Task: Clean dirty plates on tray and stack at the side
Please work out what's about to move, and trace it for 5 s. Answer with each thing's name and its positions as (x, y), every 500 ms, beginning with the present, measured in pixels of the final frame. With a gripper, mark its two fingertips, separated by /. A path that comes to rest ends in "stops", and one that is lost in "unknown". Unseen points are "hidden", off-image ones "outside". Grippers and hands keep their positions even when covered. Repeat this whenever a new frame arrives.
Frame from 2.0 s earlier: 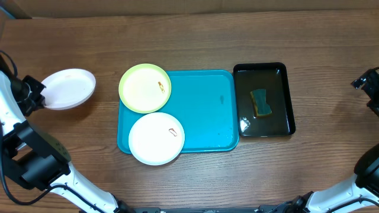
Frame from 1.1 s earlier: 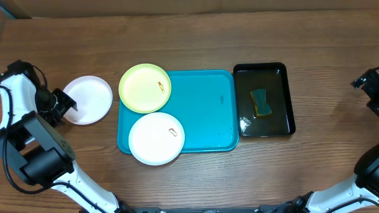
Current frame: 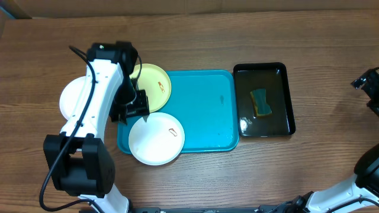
white plate: (156, 138) (156, 138) (156, 138) (158, 138) (158, 138) (158, 138) (172, 129) (187, 121) (199, 118) (194, 117) (194, 118)
robot's left gripper: (127, 125)/(145, 121) (123, 143)/(140, 138) (126, 147)/(140, 142) (130, 148)/(141, 144) (130, 151)/(141, 146) (129, 155)/(141, 151) (147, 145)/(147, 145) (162, 126)/(162, 126) (173, 121)/(173, 121) (168, 118)/(168, 118) (168, 120)/(168, 120)

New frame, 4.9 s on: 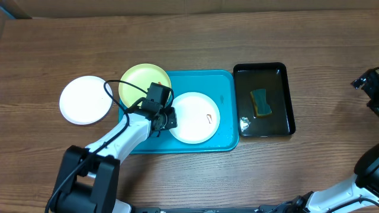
green and yellow sponge: (261, 103) (261, 103) (261, 103) (261, 103) (261, 105) (262, 107) (262, 108) stops
robot's right gripper: (352, 85)/(372, 107) (351, 81)/(368, 104) (298, 69)/(314, 86) (256, 98)/(284, 98) (255, 115)/(275, 115) (257, 118)/(270, 118) (250, 102)/(270, 102) (252, 106)/(270, 107) (253, 113)/(270, 113) (253, 109)/(269, 109) (262, 108)/(262, 108)

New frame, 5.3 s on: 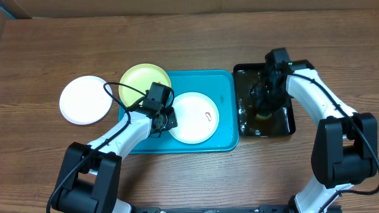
green and yellow sponge: (264, 109) (266, 104) (269, 104) (269, 106) (268, 105) (253, 104) (227, 106) (209, 111) (207, 114) (199, 114) (229, 94)
robot's right gripper: (263, 108)/(263, 108) (267, 101)/(267, 101) (270, 100)/(271, 100) (272, 102)/(272, 102) (272, 102)/(272, 102) (261, 101)/(261, 101) (211, 102)/(211, 102) (215, 104)/(215, 104) (211, 111)/(211, 111) (199, 123)/(199, 123) (220, 84)/(220, 84)

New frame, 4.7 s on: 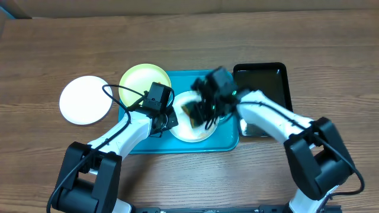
white plate: (193, 117) (193, 117) (193, 117) (193, 117) (193, 117) (192, 118) (193, 117) (193, 107) (199, 88) (197, 80) (172, 78)
green and yellow sponge: (193, 114) (253, 80) (269, 99) (269, 110) stops
robot's left gripper: (167, 123)/(168, 122) (167, 123)/(168, 122) (167, 123)/(168, 122) (167, 123)/(168, 122) (167, 123)/(168, 123) (166, 124)/(168, 124) (167, 125)/(167, 125) (163, 101)/(163, 101) (175, 87)/(175, 87) (188, 79)/(188, 79) (190, 84)/(190, 84)
robot's right gripper: (193, 113)/(193, 113) (257, 83)/(257, 83) (268, 99)/(269, 99) (259, 100)/(283, 107) stops

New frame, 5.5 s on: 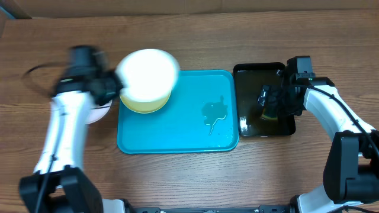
white plate: (147, 75) (66, 91) (76, 98) (88, 99) stops
robot's left gripper: (115, 89)/(116, 89) (51, 114)/(51, 114) (61, 120)/(63, 116) (72, 114)/(82, 100) (112, 115)/(128, 104) (124, 116)/(143, 110) (119, 117)/(141, 111) (102, 96)/(121, 87) (114, 89)/(125, 85) (118, 91)/(127, 87) (125, 93)/(125, 93)

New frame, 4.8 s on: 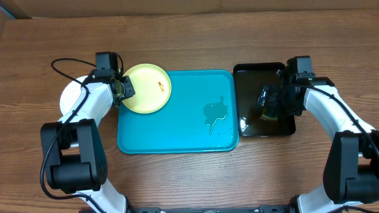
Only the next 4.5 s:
yellow-green plate: (145, 88) (160, 96) (169, 104) (170, 104) (170, 104) (170, 104) (171, 103) stops
robot's left gripper: (120, 93)/(127, 90) (136, 104)/(136, 104) (143, 115)/(152, 113) (144, 115)/(155, 114) (141, 116)/(153, 114) (141, 116)/(151, 114) (145, 113)/(148, 113) (147, 110)/(147, 110) stops
robot's right gripper: (259, 100)/(284, 107) (259, 100)/(284, 107) (259, 100)/(284, 107) (256, 99)/(280, 106) (251, 100)/(274, 110) (255, 103)/(279, 111) (257, 103)/(281, 109) (258, 105)/(280, 110) (263, 113)/(268, 114) (259, 102)/(276, 105)

